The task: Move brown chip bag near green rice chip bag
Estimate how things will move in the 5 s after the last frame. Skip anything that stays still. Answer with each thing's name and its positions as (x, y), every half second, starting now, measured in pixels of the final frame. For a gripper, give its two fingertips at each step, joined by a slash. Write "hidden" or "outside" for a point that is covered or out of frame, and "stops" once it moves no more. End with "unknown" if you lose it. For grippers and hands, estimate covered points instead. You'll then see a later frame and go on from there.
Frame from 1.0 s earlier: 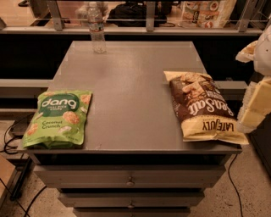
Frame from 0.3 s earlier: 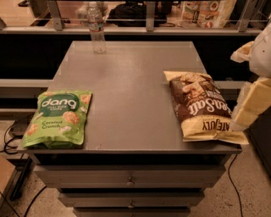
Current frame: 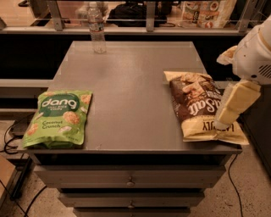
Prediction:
brown chip bag: (203, 108) (203, 108) (203, 108) (202, 107) (202, 106) (198, 99) (195, 93) (168, 69) (163, 78) (140, 87) (126, 92)
robot gripper: (220, 126)/(219, 61) (209, 127)/(213, 70) (207, 133)/(212, 85) (202, 137)/(206, 99) (199, 131)/(203, 108) (196, 115)/(199, 97) (192, 99)/(195, 86) (176, 72)/(178, 53) (170, 80)/(173, 62) (146, 89)/(149, 73) (131, 94)/(134, 80)

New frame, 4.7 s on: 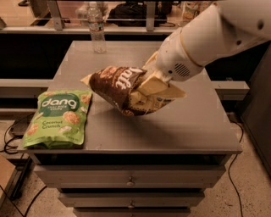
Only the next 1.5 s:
brown chip bag: (132, 90) (123, 92) (118, 99) (116, 106)
robot gripper: (138, 92)/(141, 77) (127, 95)/(130, 81) (122, 103)/(131, 73) (120, 111)/(135, 64)

